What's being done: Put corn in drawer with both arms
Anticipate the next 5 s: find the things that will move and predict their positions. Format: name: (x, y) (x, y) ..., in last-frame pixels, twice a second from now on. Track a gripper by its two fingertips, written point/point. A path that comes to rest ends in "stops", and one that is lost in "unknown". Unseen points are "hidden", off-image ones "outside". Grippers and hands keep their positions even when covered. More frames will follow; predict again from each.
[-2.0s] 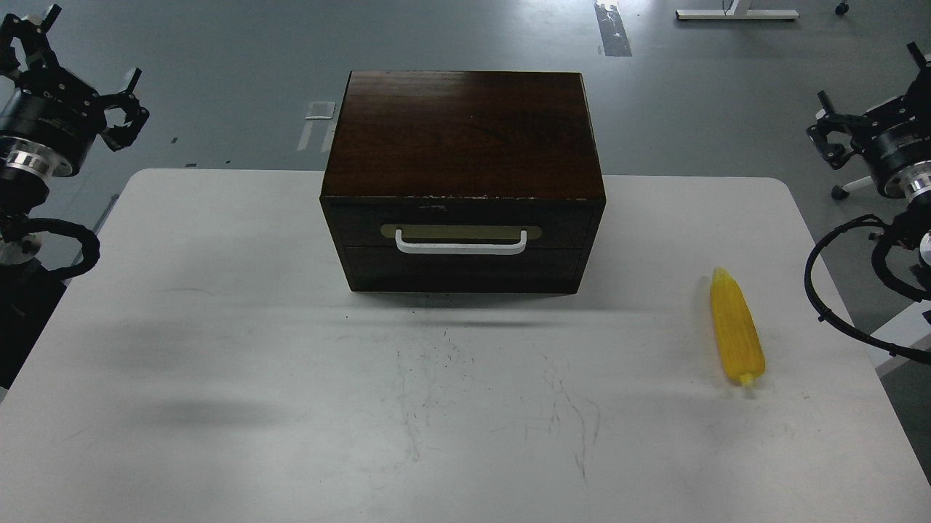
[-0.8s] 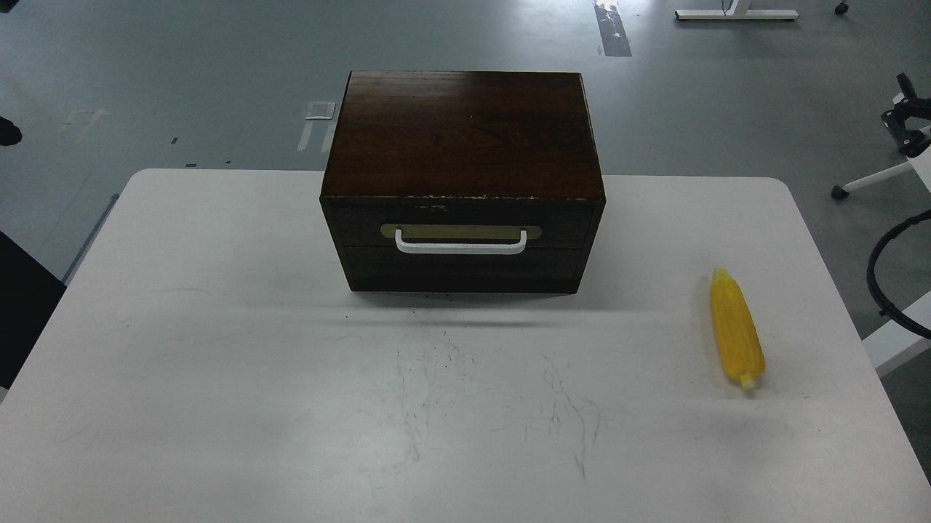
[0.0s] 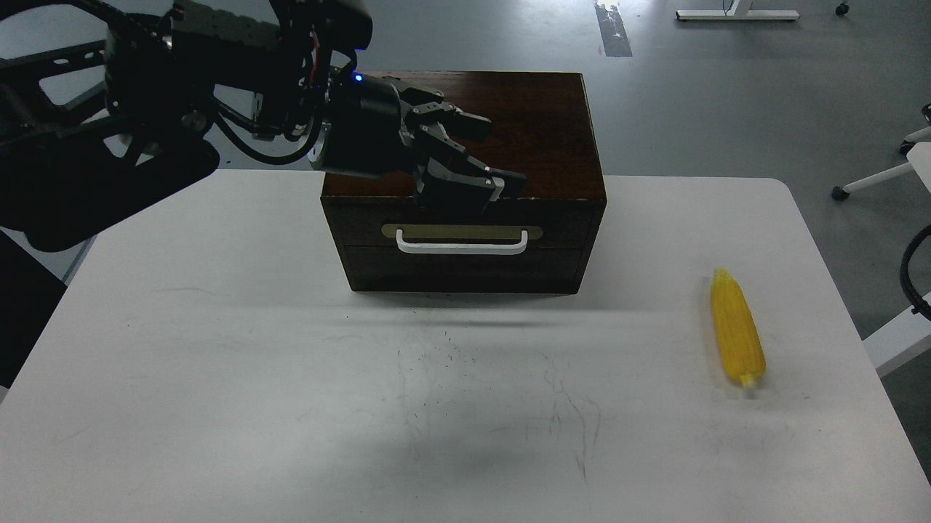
dark wooden drawer with white handle: (461, 224) (461, 224) (461, 224) (461, 224) (462, 226) (462, 230) (463, 234) (463, 241) (463, 248) (463, 258) (463, 264)
left gripper: (489, 126)/(524, 182) (486, 205)/(488, 261) (475, 233)/(468, 287) (458, 237)/(455, 286) (454, 240)/(451, 286) (453, 247)/(448, 289) (453, 254)/(447, 293) (461, 263)/(457, 300) (470, 274)/(468, 304) (473, 290)/(470, 320) (476, 299)/(473, 330)

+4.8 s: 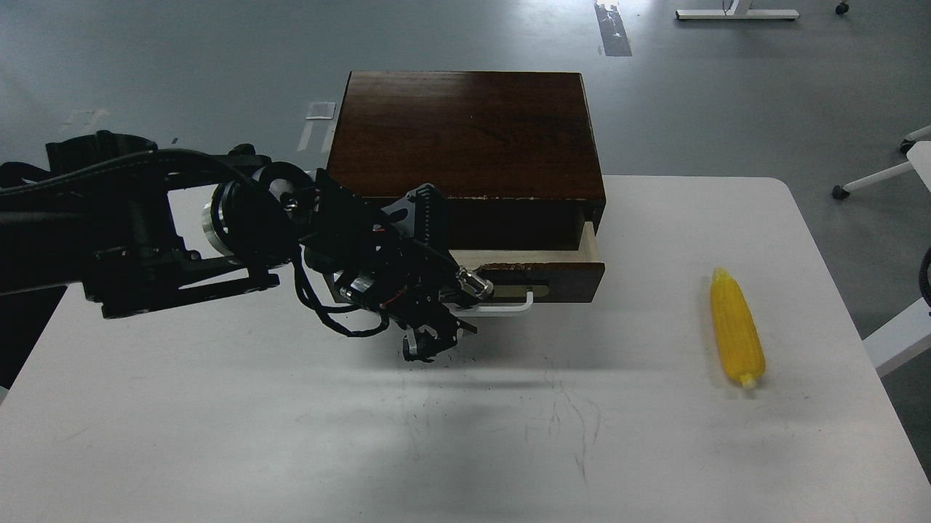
yellow corn cob: (736, 328) (736, 328) (736, 328) (736, 328) (736, 328) (736, 328) (746, 305) (715, 171) (556, 84) (471, 167) (469, 221)
left gripper: (476, 299)/(473, 330) outside outside (101, 0)/(175, 4) (84, 0)/(162, 25) (67, 0)/(149, 46) (45, 0)/(132, 44) (44, 0)/(131, 45) (64, 1)/(143, 62) (69, 2)/(142, 68) (64, 2)/(135, 70)
right gripper: outside outside outside (849, 109)/(847, 41) (788, 191)/(791, 147) (727, 272)/(734, 252) (721, 286)/(728, 275) (690, 158)/(696, 147) (542, 95)/(537, 77) (471, 197)/(466, 166) (466, 243)/(467, 210)

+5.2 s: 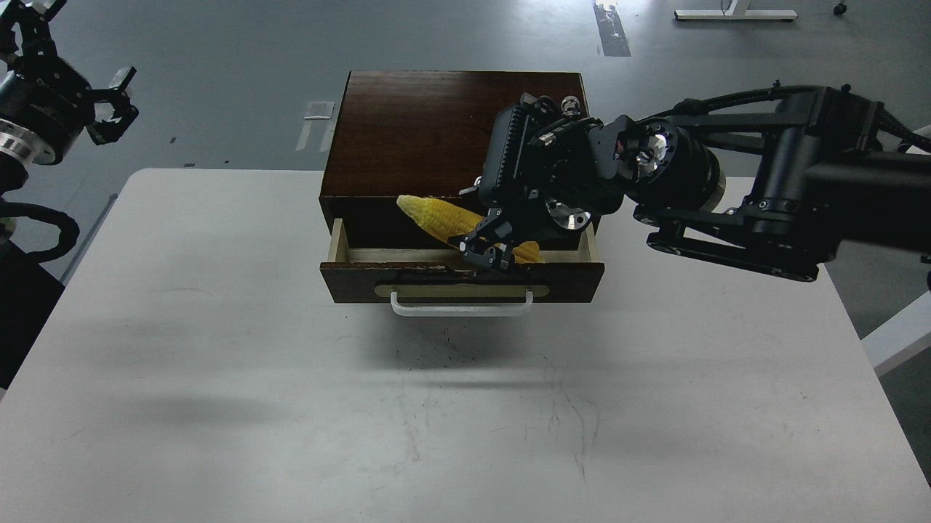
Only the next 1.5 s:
left gripper: (61, 1)/(132, 70) (47, 1)/(122, 67) (23, 0)/(108, 61) (20, 0)/(108, 57)
right gripper: (463, 250)/(465, 218) (434, 174)/(471, 109) outside outside

